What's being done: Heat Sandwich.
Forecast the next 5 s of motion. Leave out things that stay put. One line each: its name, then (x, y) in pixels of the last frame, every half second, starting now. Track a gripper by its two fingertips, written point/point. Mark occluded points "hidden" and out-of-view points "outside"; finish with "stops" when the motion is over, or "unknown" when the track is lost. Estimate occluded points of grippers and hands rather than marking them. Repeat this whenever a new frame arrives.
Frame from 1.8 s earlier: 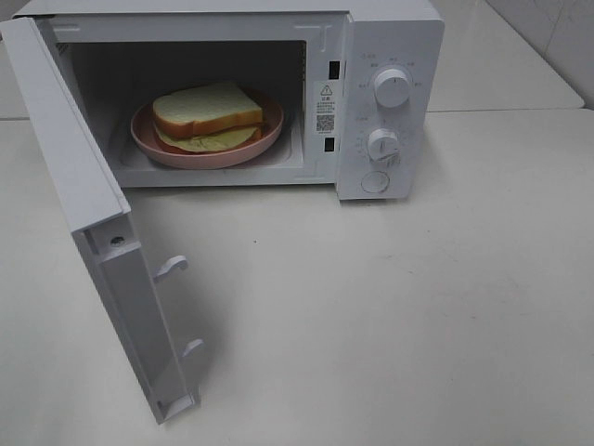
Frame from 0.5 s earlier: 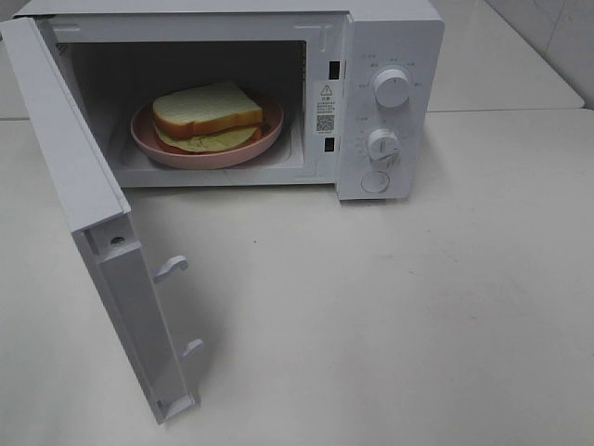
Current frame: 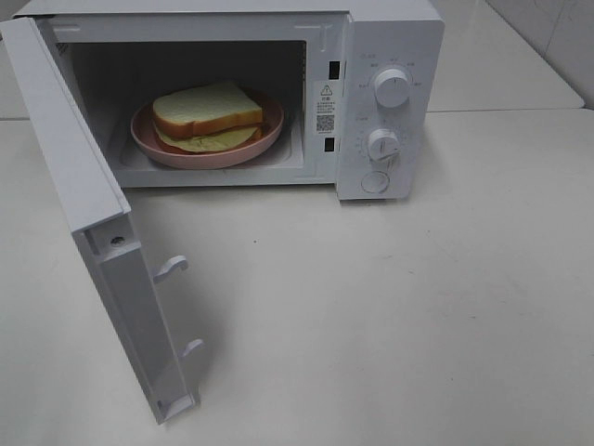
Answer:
white microwave door: (93, 204) (93, 204) (93, 204) (93, 204) (93, 204) (93, 204) (93, 204) (93, 204) (93, 204) (125, 192) (164, 163)
left gripper: outside outside outside outside outside outside outside outside (35, 143)/(40, 151) (67, 143)/(71, 151) (132, 127)/(136, 133)

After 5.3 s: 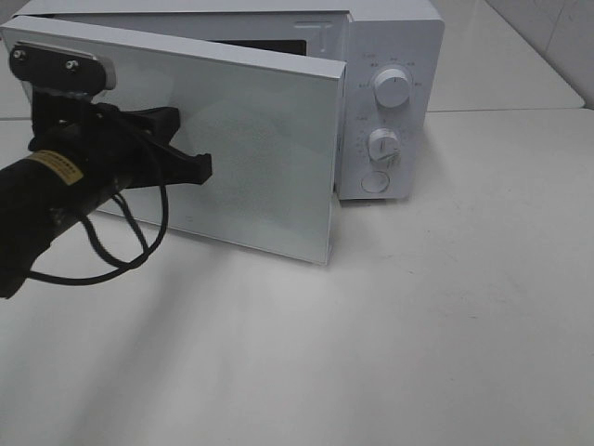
white microwave door: (186, 144) (189, 121) (189, 113) stops
left gripper: (174, 114)/(178, 120) (225, 89)/(229, 94) (277, 92)/(281, 97) (276, 89)/(281, 94) (258, 115)/(264, 120) (226, 183)/(233, 189) (156, 243)/(157, 253) outside outside outside outside

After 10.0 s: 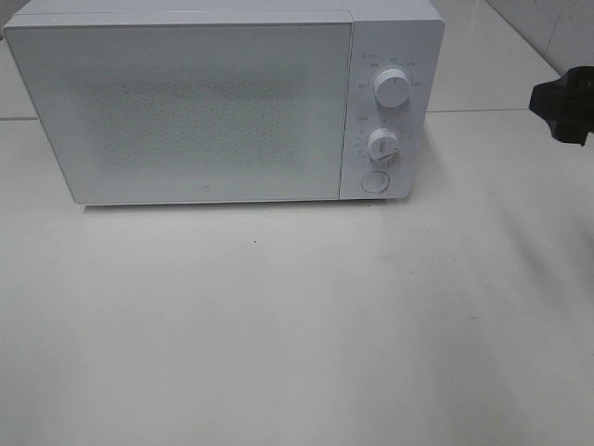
right gripper: (531, 102)/(536, 92) (494, 131)/(502, 122) (441, 149)/(451, 144) (391, 164)/(406, 163) (359, 158)/(402, 159) (355, 152)/(406, 152) (352, 145)/(410, 146) (352, 147)/(408, 147) (361, 147)/(402, 147) (367, 145)/(398, 148) (369, 138)/(396, 153)

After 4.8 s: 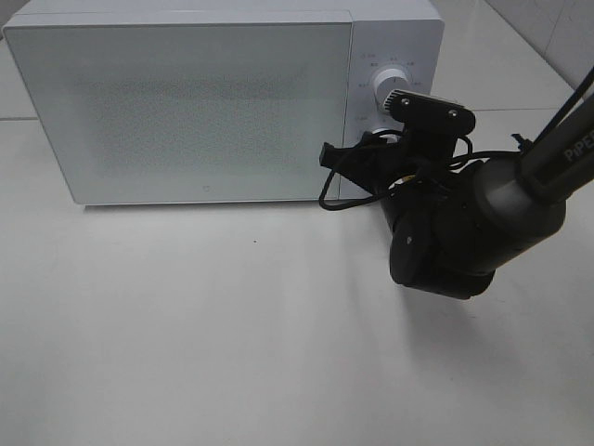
right gripper: (368, 141)/(397, 151) (373, 133)/(393, 157) (380, 131)/(385, 160) (384, 130)/(382, 161) (384, 130)/(381, 161) (379, 129)/(378, 168) (375, 135)/(375, 183) (366, 149)/(379, 181) (347, 187)/(358, 174) (386, 242)/(391, 225) (480, 266)/(477, 253)

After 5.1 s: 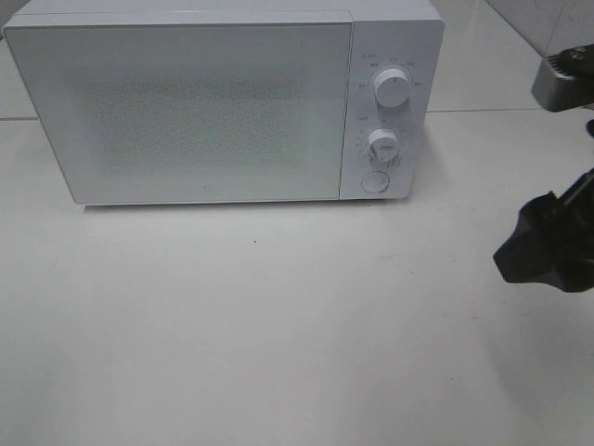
right gripper: (501, 269)/(496, 256) outside outside outside outside outside outside outside (556, 61)/(562, 48) (526, 74)/(532, 61) (462, 145)/(468, 134)

